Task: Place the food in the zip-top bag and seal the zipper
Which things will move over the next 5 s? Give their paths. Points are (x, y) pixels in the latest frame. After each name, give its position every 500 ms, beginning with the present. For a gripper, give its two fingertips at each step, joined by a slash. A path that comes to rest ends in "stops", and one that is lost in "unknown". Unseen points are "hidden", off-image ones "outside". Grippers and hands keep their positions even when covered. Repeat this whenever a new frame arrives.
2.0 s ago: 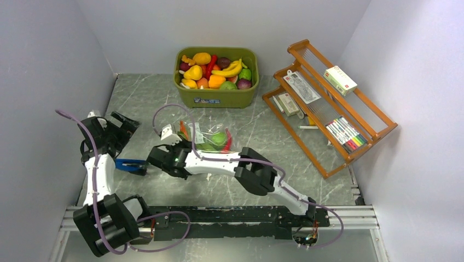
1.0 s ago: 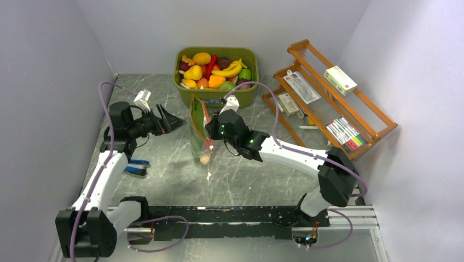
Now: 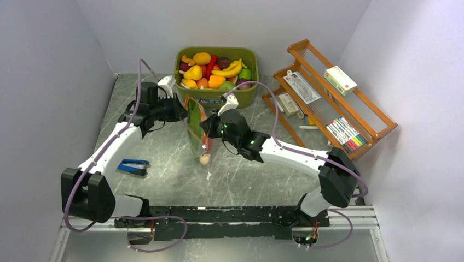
clear zip-top bag with orange zipper: (199, 131) (204, 136) (209, 141) (207, 142) (202, 137) (198, 130) (200, 128) (199, 129) (199, 130) stops
robot's left gripper: (188, 114)/(190, 114) (188, 103)/(190, 103) (182, 122)/(196, 123) (189, 123)/(193, 123) (185, 108)/(187, 108) (186, 111)/(187, 111) (189, 105)/(190, 105) (188, 109)/(189, 109) (188, 119)/(189, 119) stops
robot's right gripper: (201, 123)/(202, 123) (204, 124)/(205, 124) (201, 129)/(202, 129) (197, 130)/(198, 130) (201, 122)/(202, 122) (202, 127)/(207, 126) (207, 111)/(223, 109) (212, 83)/(234, 78) (221, 69)/(235, 66) stops

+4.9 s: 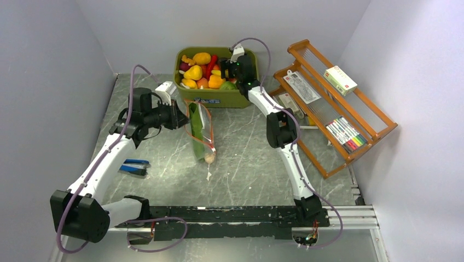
green bin of toy produce: (216, 77) (216, 77) (218, 80) (218, 80) (218, 80) (218, 80) (218, 80) (220, 83) (223, 89) stops
yellow-orange oval fruit: (202, 58) (202, 58) (205, 60) (205, 60) (205, 60) (205, 60) (206, 60) (210, 63) (218, 67) stops
robot's right gripper: (221, 68)/(235, 64) (225, 65)/(228, 64) (225, 67)/(226, 67) (226, 70)/(227, 69) (232, 86)/(234, 85) (218, 98)/(220, 97) (229, 82)/(231, 80) (227, 98)/(229, 97) (221, 92)/(229, 86) (228, 84)/(240, 76) (231, 85)/(243, 76)

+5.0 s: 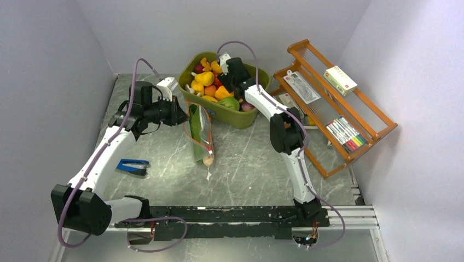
dark purple round fruit: hidden hidden hidden hidden hidden hidden (215, 103) (199, 118) (195, 131) (195, 140) (196, 151)
robot's right gripper: (231, 85)/(243, 76) (233, 83)/(247, 73) (233, 82)/(245, 73) (236, 82)/(245, 75) (237, 78)/(247, 71) (230, 79)/(242, 75) (215, 103)/(224, 100) (196, 118)/(205, 118) (193, 120)/(206, 122) (200, 117)/(209, 117) (217, 98)/(228, 96)

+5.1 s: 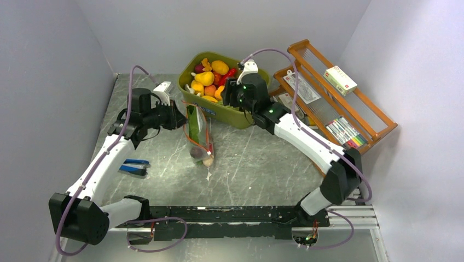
yellow-orange oval fruit: (220, 67) hidden hidden hidden hidden (220, 66) (220, 66) (220, 63) (225, 65) (220, 82) (208, 104)
robot's right gripper: (221, 94)/(232, 93) (221, 81)/(233, 79) (219, 78)/(230, 69) (219, 79)/(228, 68) (218, 77)/(226, 66) (221, 75)/(225, 69) (222, 77)/(226, 71) (224, 72)/(230, 66) (227, 74)/(235, 71) (224, 98)/(230, 97) (197, 127)/(203, 126)

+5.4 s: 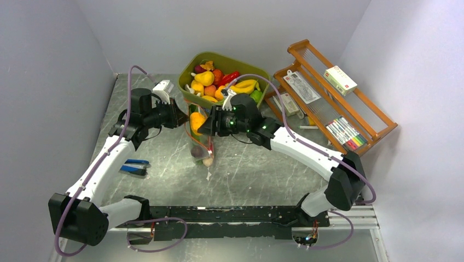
clear zip-top bag with orange zipper: (200, 135) (200, 135) (200, 135) (201, 134) (211, 138) (215, 142) (207, 143) (202, 144) (200, 148) (198, 152) (196, 164)
dark purple round fruit: (196, 153) (197, 152) (198, 152) (202, 151) (210, 155) (215, 156) (213, 158) (207, 160) (207, 158) (212, 157) (211, 168)
yellow-orange oval fruit: (198, 123) (196, 126) (195, 128) (199, 133) (204, 139) (207, 142) (201, 149) (195, 152) (194, 153) (195, 159) (196, 178)
robot's left gripper: (188, 118)/(190, 118) (188, 118)/(189, 118) (188, 118)/(189, 118) (187, 118)/(188, 119) (186, 117)/(188, 118) (189, 130)/(193, 146) (199, 143)/(198, 159) (204, 147)/(203, 156) (204, 145)/(204, 147) stops
robot's right gripper: (199, 131)/(206, 131) (199, 131)/(210, 130) (205, 129)/(214, 129) (203, 123)/(204, 123) (200, 134)/(201, 134) (211, 130)/(211, 130) (203, 131)/(204, 131) (197, 132)/(197, 132) (201, 134)/(207, 125) (220, 152)/(223, 137) (213, 154)/(214, 139)

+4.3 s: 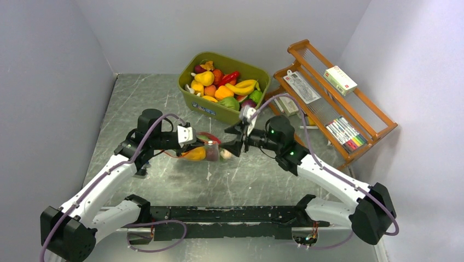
clear zip-top bag with orange zipper: (199, 148) (197, 160) (196, 165) (196, 165) (196, 165) (195, 163) (192, 158) (197, 152) (207, 150) (207, 156) (207, 159)
dark purple round fruit: (212, 153) (211, 165) (211, 169) (211, 169) (211, 169) (208, 169) (205, 164) (212, 155) (218, 151) (222, 163) (223, 164)
yellow-orange oval fruit: (194, 153) (196, 172) (194, 180) (193, 180) (193, 180) (189, 177) (181, 163) (186, 153) (192, 143) (191, 151) (191, 152)
robot's left gripper: (204, 143)/(204, 145) (205, 143)/(205, 144) (203, 139)/(204, 144) (196, 123)/(204, 145) (182, 116)/(199, 131) (175, 118)/(193, 127) (177, 107)/(192, 121) (194, 121)/(199, 146) (205, 134)/(206, 157) (203, 132)/(204, 149) (205, 143)/(205, 145)
robot's right gripper: (219, 144)/(224, 131) (215, 153)/(216, 139) (214, 170)/(212, 154) (220, 189)/(215, 174) (212, 192)/(206, 180) (202, 183)/(200, 179) (194, 164)/(194, 163) (208, 145)/(208, 144) (206, 139)/(206, 138) (202, 140)/(202, 139) (206, 147)/(207, 142)

